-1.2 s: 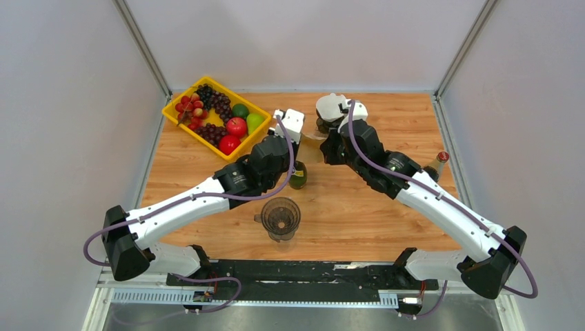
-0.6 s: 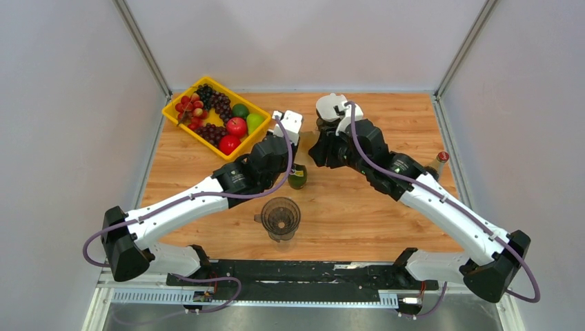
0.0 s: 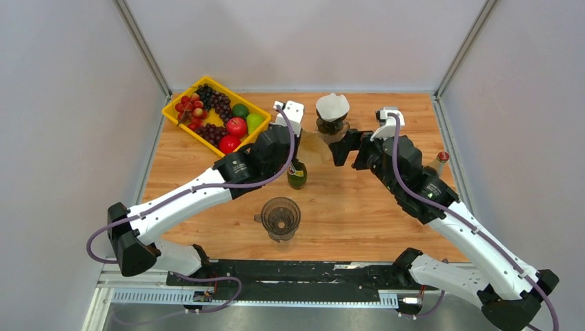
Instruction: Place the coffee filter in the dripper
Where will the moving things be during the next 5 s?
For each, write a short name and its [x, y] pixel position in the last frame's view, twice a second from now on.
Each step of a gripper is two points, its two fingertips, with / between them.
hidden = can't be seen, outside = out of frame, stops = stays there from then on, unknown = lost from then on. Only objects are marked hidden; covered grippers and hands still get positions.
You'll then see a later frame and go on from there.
brown paper coffee filter: [312, 149] [291, 166] [276, 199] [282, 211] [284, 210] [282, 210] [282, 210] [282, 211] [280, 217] stops
robot's left gripper: [294, 137]/[294, 137] [280, 155]/[280, 155] [267, 196]/[267, 196] [267, 208]/[270, 209] [259, 201]/[277, 212] [257, 183]/[278, 195] [283, 202]/[286, 204] [284, 215]/[285, 217] [281, 223]/[283, 225] stops
robot's right gripper: [332, 144]/[360, 142] [352, 149]/[380, 154] [346, 153]/[374, 157] stops

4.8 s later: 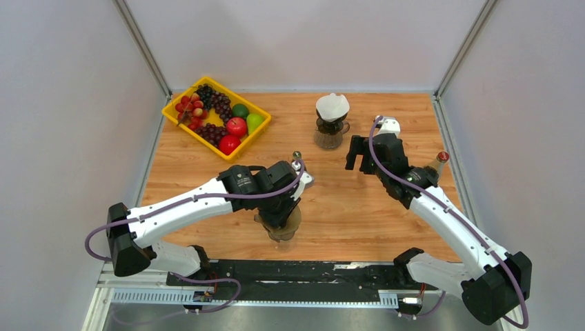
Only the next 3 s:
robot's left gripper: [282, 223]/[284, 226] [281, 222]/[285, 225] [281, 221]/[287, 227] [283, 221]/[287, 225] [283, 213]/[289, 220] [257, 165]/[285, 180] [213, 153]/[241, 148]

